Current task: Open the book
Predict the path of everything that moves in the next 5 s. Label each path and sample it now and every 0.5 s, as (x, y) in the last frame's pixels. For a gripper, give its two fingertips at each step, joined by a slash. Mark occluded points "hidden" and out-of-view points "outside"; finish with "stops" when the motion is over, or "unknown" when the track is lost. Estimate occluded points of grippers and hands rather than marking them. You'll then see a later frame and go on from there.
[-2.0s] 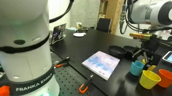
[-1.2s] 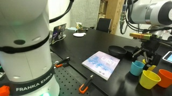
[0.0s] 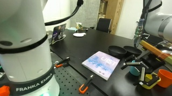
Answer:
pastel UIST book: (102, 65) (102, 65) (102, 65) (102, 65) (101, 64) (100, 63) (100, 62) (99, 62) (99, 62) (98, 61) (98, 61)
gripper: (134, 85)/(122, 70) (115, 76)/(109, 62) (117, 75)/(111, 62) (114, 76)/(108, 64) (113, 75)/(107, 63) (110, 73)/(106, 63) (109, 70)/(108, 67) (109, 69)/(109, 68) (109, 69)/(108, 67) (105, 63)/(105, 61) (103, 60)/(102, 57)

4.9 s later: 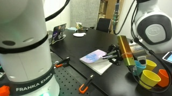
pastel UIST book: (98, 61) (98, 61) (98, 61) (98, 61) (98, 61) (99, 61) (100, 61) (99, 60) (98, 57) (96, 57) (94, 59)
gripper: (103, 59)/(103, 58) (102, 64)/(101, 56) (99, 66)/(98, 53) (97, 66)/(95, 54) (100, 65)/(98, 59) (103, 64)/(102, 63) (101, 61)/(100, 59) (97, 53)/(96, 52) (91, 47)/(90, 46) (83, 46)/(82, 45) (78, 50)/(76, 49)

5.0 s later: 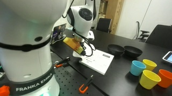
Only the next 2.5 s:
gripper: (78, 50)/(76, 49) (74, 54)/(73, 54) (74, 58)/(69, 54) (73, 59)/(66, 53) (75, 57)/(69, 51) (82, 52)/(76, 46)

